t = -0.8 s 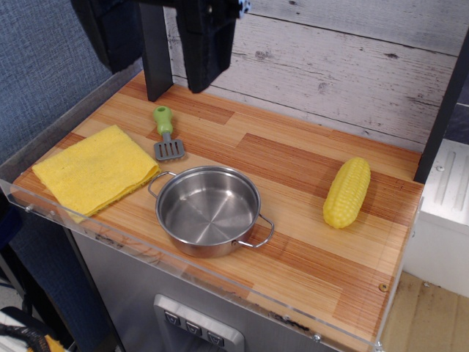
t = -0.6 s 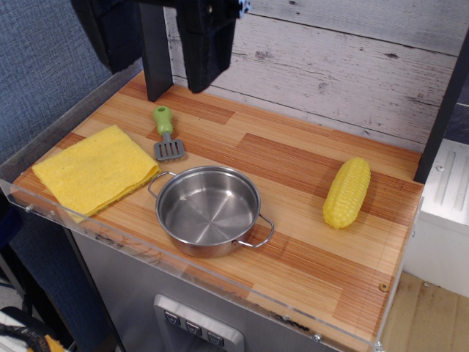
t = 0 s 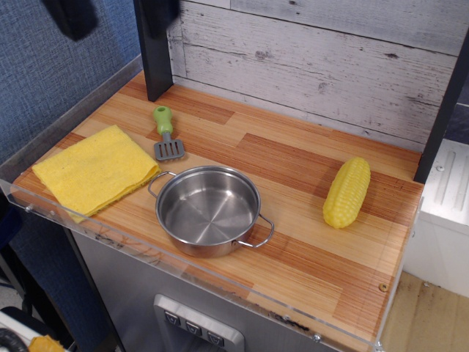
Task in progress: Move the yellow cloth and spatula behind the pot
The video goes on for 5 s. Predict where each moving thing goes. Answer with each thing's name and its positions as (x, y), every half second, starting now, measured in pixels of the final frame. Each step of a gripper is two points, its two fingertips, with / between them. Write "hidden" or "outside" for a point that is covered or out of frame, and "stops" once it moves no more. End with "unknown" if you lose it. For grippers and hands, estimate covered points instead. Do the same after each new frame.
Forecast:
yellow cloth: (96, 172) (96, 172) (96, 172) (96, 172) (96, 172) (97, 171) (107, 161) (155, 147) (218, 144) (251, 151) (267, 160)
green-handled spatula: (166, 135) (166, 135) (166, 135) (166, 135) (166, 135) (166, 135) (170, 130) (208, 122) (264, 121) (297, 125) (316, 128)
black gripper: (78, 38)/(159, 35) (5, 37)/(79, 21) (3, 67)/(69, 50) (1, 97)/(58, 79) (39, 136)/(92, 119) (80, 170)/(129, 154) (96, 162)/(143, 150) (143, 149)/(188, 141) (204, 145)/(250, 142) (235, 149)/(283, 148) (249, 153)/(300, 153)

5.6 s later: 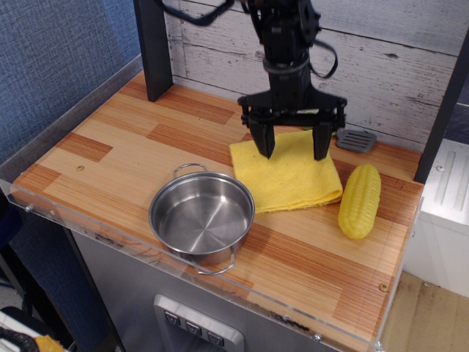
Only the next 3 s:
yellow cloth: (286, 171) (295, 168) (301, 166) stops
black gripper: (267, 157)/(320, 159) (249, 109)/(309, 106) outside outside outside outside outside

